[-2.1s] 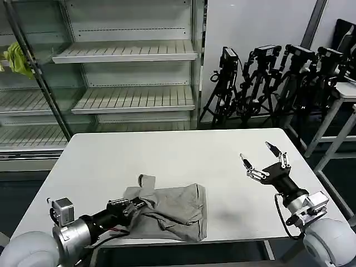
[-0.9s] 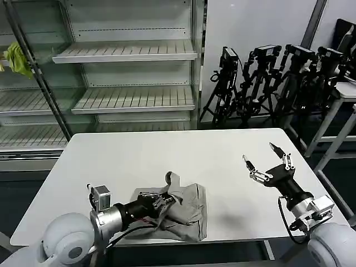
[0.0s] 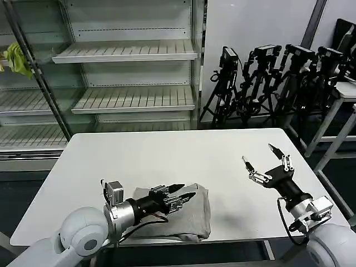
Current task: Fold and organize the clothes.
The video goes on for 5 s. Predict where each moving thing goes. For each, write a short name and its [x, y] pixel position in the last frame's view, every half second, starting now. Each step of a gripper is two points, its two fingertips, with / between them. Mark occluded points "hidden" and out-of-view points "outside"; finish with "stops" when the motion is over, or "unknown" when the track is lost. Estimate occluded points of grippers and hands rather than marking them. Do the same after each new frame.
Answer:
grey shirt: [169, 214] [169, 214] [169, 214] [169, 214] [169, 214] [169, 214] [169, 214] [167, 212] [144, 206] [121, 200] [85, 187]
robot's left gripper: [180, 183]/[196, 194] [158, 177]/[174, 186] [122, 189]/[139, 194] [121, 210]/[138, 214] [125, 213]/[142, 218] [127, 208]/[143, 213] [138, 209]/[144, 211] [144, 210]/[145, 210] [139, 208]/[140, 208] [103, 196]/[104, 196] [61, 178]/[62, 178]
robot's right gripper: [245, 155]/[267, 145] [242, 154]/[264, 143] [242, 147]/[265, 135] [243, 146]/[266, 135] [243, 149]/[265, 138] [243, 152]/[265, 141] [243, 153]/[266, 142] [243, 155]/[266, 144] [243, 154]/[266, 143] [241, 150]/[263, 139] [241, 147]/[263, 136]

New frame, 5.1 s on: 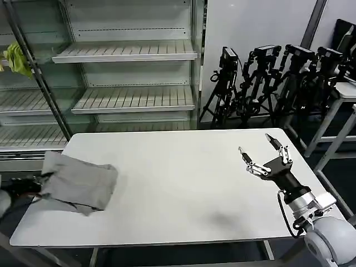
grey shirt: [77, 184] [32, 160] [61, 178] [78, 184] [95, 190] [115, 194] [125, 196] stops
robot's left gripper: [52, 172]/[54, 173] [13, 143]/[15, 143] [44, 162]/[45, 162] [84, 184]/[85, 185] [106, 183]/[111, 186] [122, 174]/[138, 181] [134, 159]/[150, 166] [94, 145]/[114, 150] [73, 153]/[95, 159] [65, 157]/[88, 162] [62, 160]/[85, 164]
robot's right gripper: [242, 146]/[264, 135] [243, 144]/[266, 133] [242, 151]/[265, 139] [244, 156]/[267, 145] [243, 166]/[267, 154] [243, 176]/[266, 164] [242, 179]/[264, 168] [214, 186]/[233, 178] [170, 199]/[187, 192] [150, 203]/[167, 198] [154, 198]/[156, 197]

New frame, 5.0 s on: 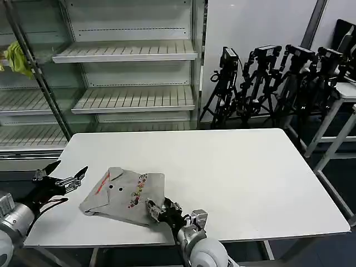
grey shirt: [126, 197] [127, 196] [149, 195] [180, 193] [200, 193] stops
robot's left gripper: [62, 160]/[85, 164] [61, 161]/[85, 165] [65, 162]/[88, 166] [70, 162]/[94, 166] [74, 163]/[97, 166] [80, 156]/[103, 160] [75, 145]/[99, 149] [75, 141]/[100, 146] [70, 142]/[96, 147] [66, 145]/[92, 148] [65, 146]/[91, 149]
robot's right gripper: [154, 198]/[156, 197] [163, 196]/[163, 196] [185, 191]/[185, 191] [218, 186]/[218, 186] [232, 175]/[251, 171] [246, 159]/[268, 154] [279, 140]/[308, 134] [311, 134]/[348, 128] [319, 134]/outside stops

